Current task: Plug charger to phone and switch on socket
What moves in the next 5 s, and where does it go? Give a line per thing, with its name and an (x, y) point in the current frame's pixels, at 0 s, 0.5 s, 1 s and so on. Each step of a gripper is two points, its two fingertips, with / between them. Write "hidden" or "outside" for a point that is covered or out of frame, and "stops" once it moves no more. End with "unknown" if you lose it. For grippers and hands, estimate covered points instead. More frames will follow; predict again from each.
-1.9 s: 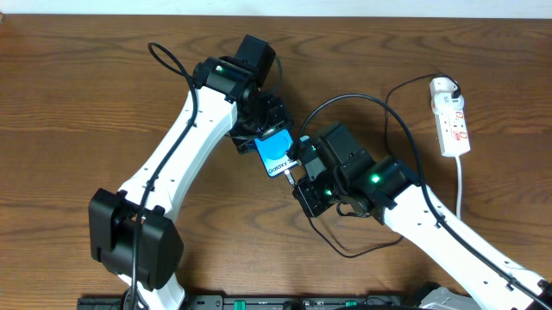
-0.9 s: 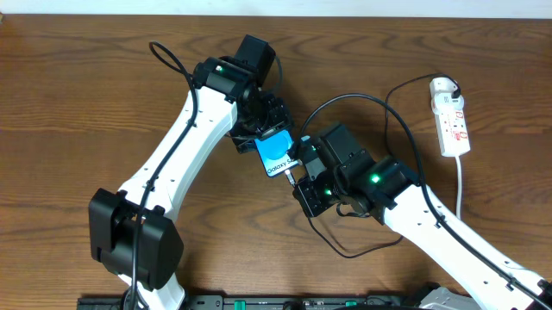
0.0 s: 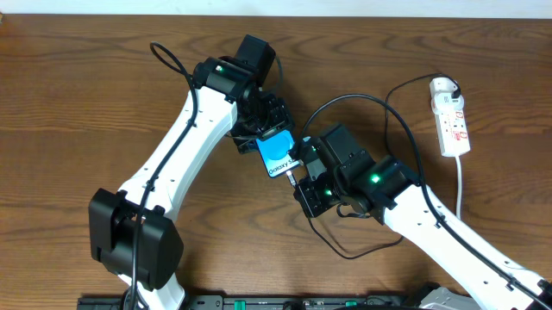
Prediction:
robot's left gripper: (261, 147)/(290, 132) (261, 147)/(290, 132) (261, 147)/(290, 131) (252, 143)/(282, 129) (257, 137)/(287, 125) (259, 138)/(290, 126) stops

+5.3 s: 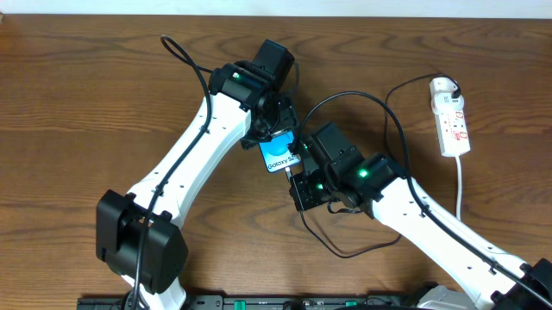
robot's right gripper: (288, 195)/(288, 195) (287, 195)/(287, 195) (287, 195)/(287, 195) (287, 196)/(287, 196) (287, 195)/(287, 195) (286, 192)/(286, 192) (284, 187)/(284, 187) (286, 184)/(286, 184) (284, 181)/(284, 181) (287, 178)/(290, 177) (306, 178)/(332, 170)

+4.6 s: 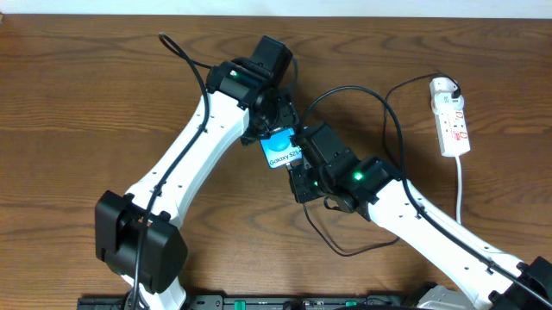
Galaxy phone with blue screen: (276, 136) (279, 138) (282, 139) (283, 139) (283, 139) (278, 137) (290, 134) (304, 131) (316, 129) (315, 133) (314, 137)
black charger cable plug: (289, 168) (292, 170) (295, 173) (296, 173) (296, 173) (292, 169) (300, 167) (310, 165) (319, 164) (316, 168) (314, 172)
robot's left gripper: (261, 136)/(292, 124) (259, 135)/(291, 124) (268, 139)/(299, 127) (269, 140)/(300, 127) (268, 140)/(299, 128) (264, 137)/(295, 125) (266, 139)/(297, 127) (274, 121)/(305, 109) (302, 131)/(332, 128) (296, 148)/(324, 147) (298, 144)/(326, 143)
robot's right gripper: (290, 183)/(298, 180) (322, 175)/(350, 166) (302, 190)/(322, 185) (291, 191)/(305, 187) (292, 190)/(292, 190) (287, 185)/(287, 185) (283, 188)/(298, 183) (321, 174)/(363, 163) (372, 174)/(422, 168) (366, 172)/(417, 166) (352, 167)/(403, 164)

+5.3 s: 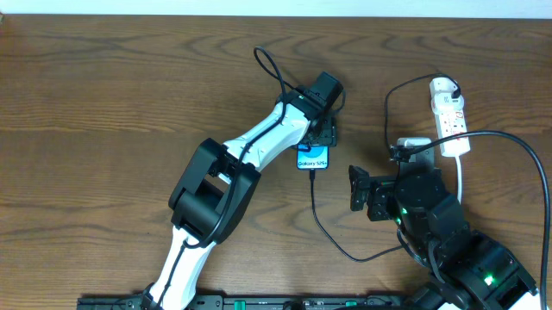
black charger cable plug: (312, 175) (313, 171) (314, 166) stops

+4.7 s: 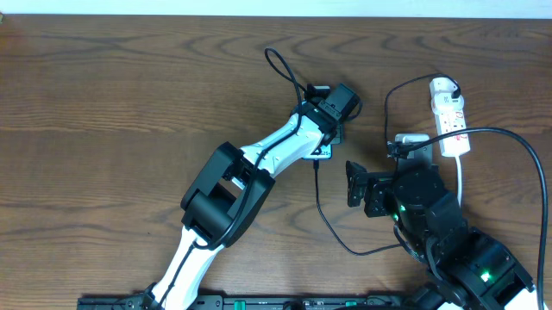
robot's left gripper: (304, 135)/(331, 135) (301, 136)/(333, 135) (298, 136)/(334, 136) (282, 90)/(325, 94) (214, 82)/(264, 80) (216, 97)/(242, 96) (186, 110)/(244, 113) (186, 157)/(241, 187) (207, 167)/(226, 179) (183, 157)/(238, 185) (157, 162)/(218, 180)
robot's right gripper: (348, 162)/(398, 158) (348, 161)/(398, 158) (348, 161)/(398, 158) (346, 160)/(396, 157) (335, 158)/(384, 156) (330, 160)/(378, 159) (360, 161)/(408, 168) (390, 154)/(435, 177) (395, 154)/(440, 178) (398, 153)/(443, 177) (440, 165)/(440, 165)

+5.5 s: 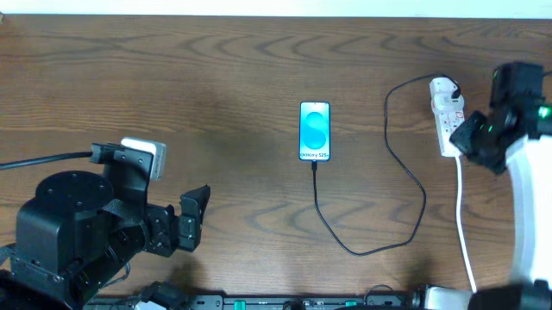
robot's right gripper: (472, 147)/(472, 147) (485, 123)/(485, 123) (476, 117)/(476, 117) (471, 105)/(471, 105) (462, 111)/(462, 111) (458, 113)/(458, 113) (455, 116)/(455, 116) (471, 111)/(471, 111) (466, 107)/(466, 107) (465, 106)/(465, 106) (457, 115)/(457, 115)

